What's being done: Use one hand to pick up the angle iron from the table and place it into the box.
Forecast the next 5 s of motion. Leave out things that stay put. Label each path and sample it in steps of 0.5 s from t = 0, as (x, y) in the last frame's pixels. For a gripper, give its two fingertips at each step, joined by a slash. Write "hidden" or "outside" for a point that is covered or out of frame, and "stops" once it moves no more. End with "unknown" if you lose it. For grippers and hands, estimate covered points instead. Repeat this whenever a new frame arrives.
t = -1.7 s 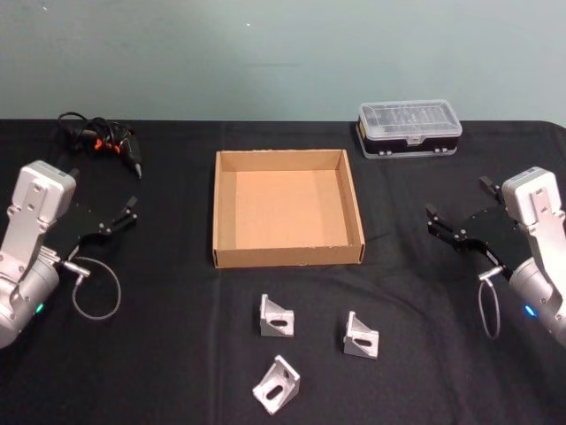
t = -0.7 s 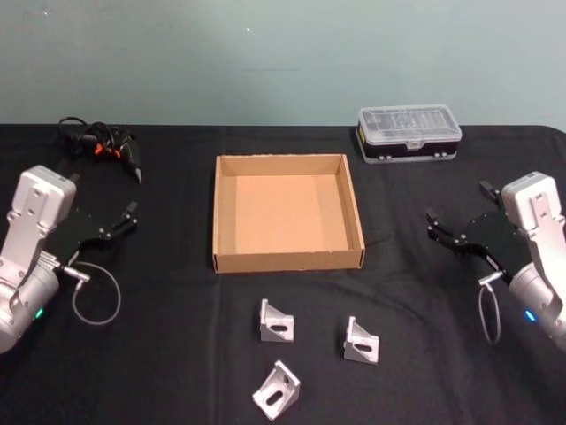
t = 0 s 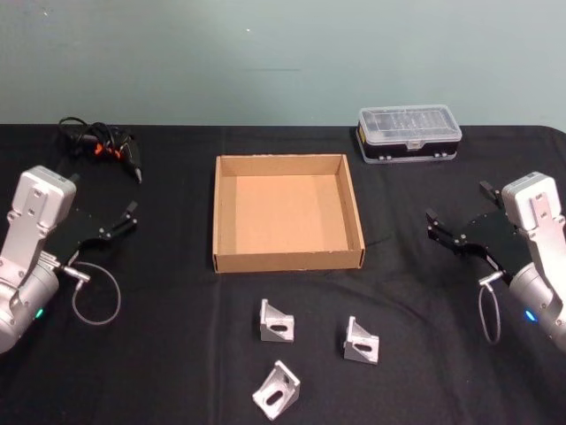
robot's right gripper: (432, 211)/(483, 184) (421, 205)/(470, 177) (406, 208)/(450, 172) (365, 280)/(391, 233) (361, 329)/(378, 278) (362, 356)/(376, 305) (356, 361)/(369, 311) (348, 358)/(359, 309) (340, 355)/(351, 307) (336, 349)/(346, 309) (338, 343)/(343, 320)

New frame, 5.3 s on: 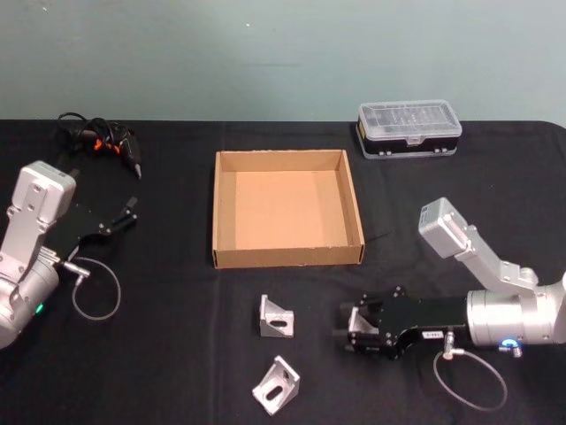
silver angle bracket: (363, 325) (386, 242) (367, 206) (345, 187) (324, 197) (314, 205) (313, 212) (311, 219) (310, 225) stops
robot's right gripper: (339, 338)/(345, 314) (361, 241)/(373, 218) (350, 187)/(365, 168) (322, 190)/(336, 173) (302, 202)/(315, 185) (294, 212)/(306, 195) (289, 219)/(313, 188) (300, 202)/(331, 165) (303, 216)/(338, 174) (291, 268)/(325, 229) (273, 331)/(304, 288)

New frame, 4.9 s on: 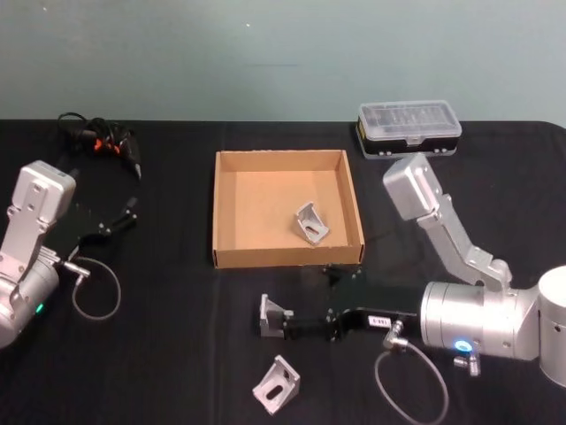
silver angle bracket: (277, 385) (277, 385) (277, 385) (277, 385) (276, 389) (275, 396) (274, 396) (296, 320) (325, 247) (310, 210) (281, 206)
robot's right gripper: (273, 319)/(306, 277) (277, 362)/(306, 317) (275, 392)/(303, 346) (270, 395)/(297, 350) (270, 391)/(290, 356) (276, 384)/(283, 370) (279, 381)/(281, 376) (301, 304)/(304, 299) (340, 226)/(343, 222) (320, 194)/(323, 190) (287, 191)/(290, 187)

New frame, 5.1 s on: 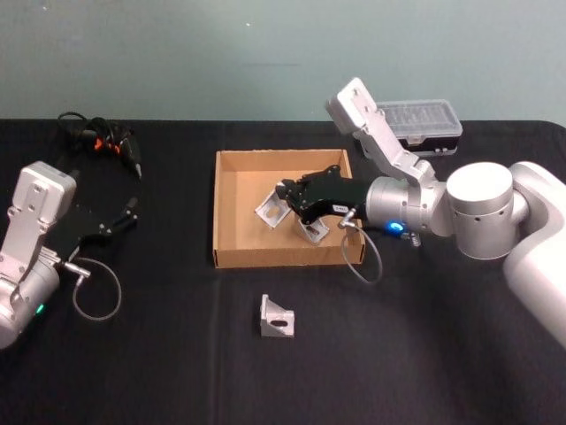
silver angle bracket: (275, 206) (258, 218) (258, 227) stops
robot's right gripper: (281, 192)/(284, 189) (264, 200)/(267, 196) (261, 209)/(265, 204) (255, 207)/(272, 186) (266, 214)/(298, 175) (274, 257)/(303, 210) (277, 335)/(293, 282) (289, 346)/(303, 295) (275, 345)/(287, 295) (265, 338)/(277, 289) (256, 340)/(267, 291)

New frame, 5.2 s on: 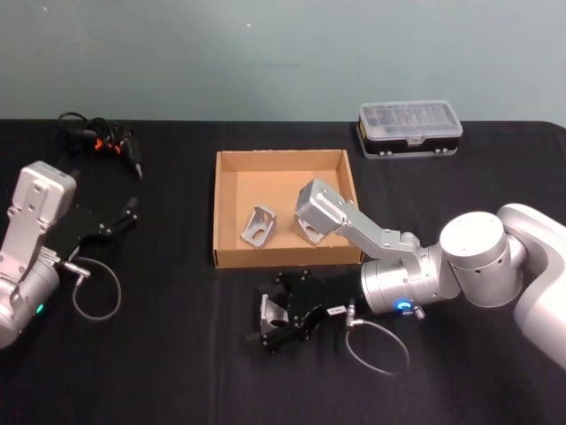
silver angle bracket: (276, 318) (275, 317) (274, 316) (304, 255) (332, 198) (342, 167) (330, 169) (325, 179) (324, 190) stops
robot's right gripper: (253, 342)/(264, 293) (251, 337)/(260, 300) (254, 330)/(260, 306) (273, 278)/(282, 255) (316, 192)/(330, 173) (321, 160)/(336, 147) (307, 175)/(322, 161) (302, 185)/(320, 169) (301, 180)/(333, 153) (331, 174)/(371, 147) (383, 198)/(427, 175)

